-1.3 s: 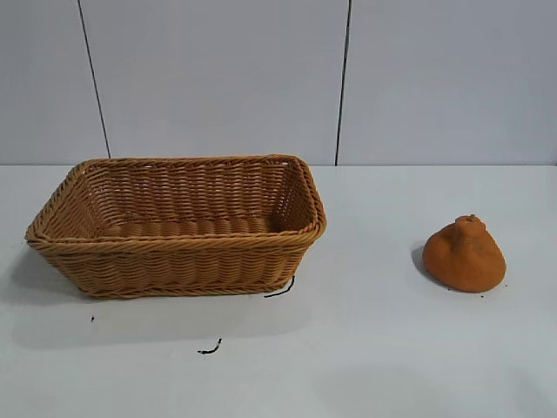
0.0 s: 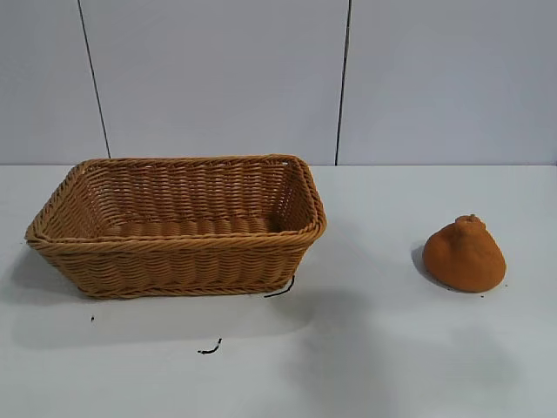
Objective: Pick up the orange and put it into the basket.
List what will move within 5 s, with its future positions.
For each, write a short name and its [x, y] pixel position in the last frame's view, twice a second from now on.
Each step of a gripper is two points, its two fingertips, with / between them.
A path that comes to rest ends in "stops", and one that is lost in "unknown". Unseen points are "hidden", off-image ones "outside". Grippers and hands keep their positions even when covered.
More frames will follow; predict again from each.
orange with knobby top: [465, 256] [465, 256] [465, 256] [465, 255] [465, 194] [454, 106] [372, 107] [253, 156] [210, 190] [210, 215] [210, 233]
black robot gripper: outside outside [454, 185]/[540, 190] [441, 249]/[510, 251] [453, 203]/[498, 190] [447, 114]/[484, 94] [365, 116]/[401, 95] [250, 166]/[281, 145] [221, 161]/[262, 143] [243, 125]/[299, 112] [297, 93]/[365, 87]

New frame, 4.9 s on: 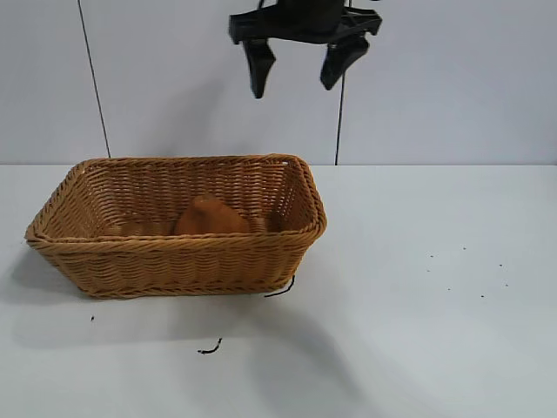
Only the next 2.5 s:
black robot gripper: [259, 98]/[327, 89] [362, 98]/[431, 95] [428, 111]/[500, 112] [536, 170]/[555, 173] outside outside

